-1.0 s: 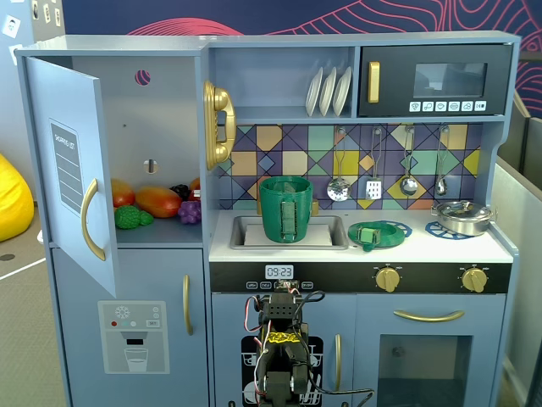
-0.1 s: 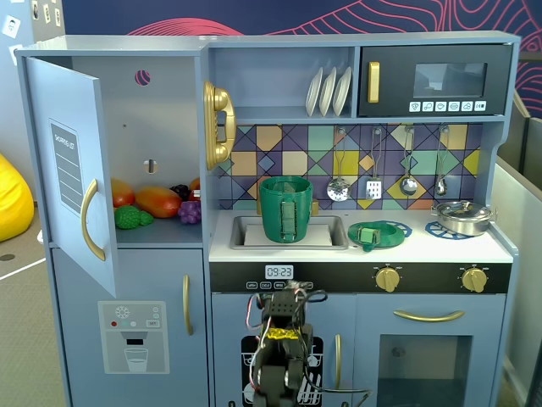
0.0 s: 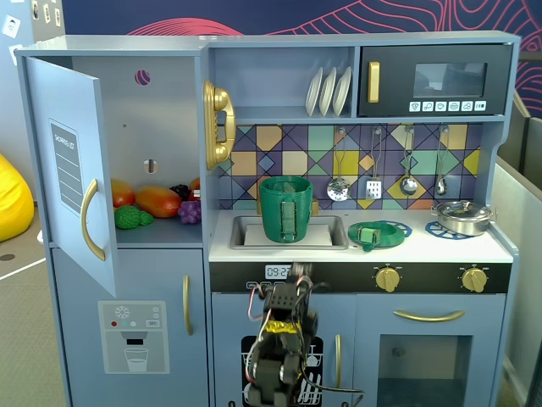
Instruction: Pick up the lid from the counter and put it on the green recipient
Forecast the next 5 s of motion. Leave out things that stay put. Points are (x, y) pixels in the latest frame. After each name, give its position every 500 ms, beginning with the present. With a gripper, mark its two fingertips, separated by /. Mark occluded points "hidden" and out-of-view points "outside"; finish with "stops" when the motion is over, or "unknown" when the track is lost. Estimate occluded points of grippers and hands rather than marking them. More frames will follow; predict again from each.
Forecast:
green plastic lid: (376, 235) (376, 235) (376, 235) (376, 235) (376, 235) (373, 233) (355, 211) (328, 178) (298, 158) (288, 163) (287, 170)
black robot gripper: (300, 302)/(307, 303) (336, 238)/(351, 241) (355, 235)/(376, 237) (360, 236)/(384, 239) (363, 235)/(380, 237) (361, 233)/(374, 235) (344, 212)/(357, 213) (319, 178)/(332, 180) (292, 159)/(305, 159) (284, 164)/(296, 164) (284, 170)/(296, 170)

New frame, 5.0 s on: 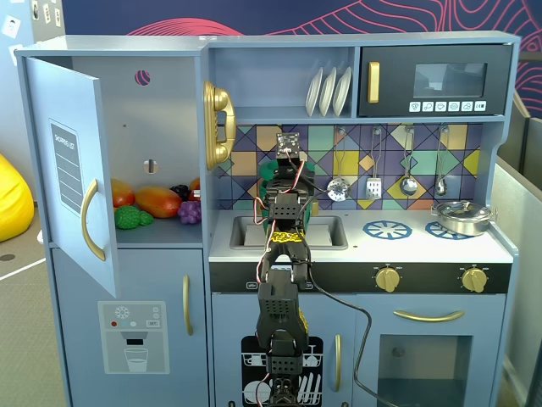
green plastic lid: (287, 170) (286, 176) (285, 182) stops
black robot gripper: (284, 170)/(296, 170) (283, 176)/(296, 176) (282, 182)/(296, 182) (280, 172)/(305, 172) (279, 173)/(303, 173) (281, 217)/(302, 218) (284, 273)/(298, 273) (287, 328)/(294, 328) (289, 323)/(295, 323) stops

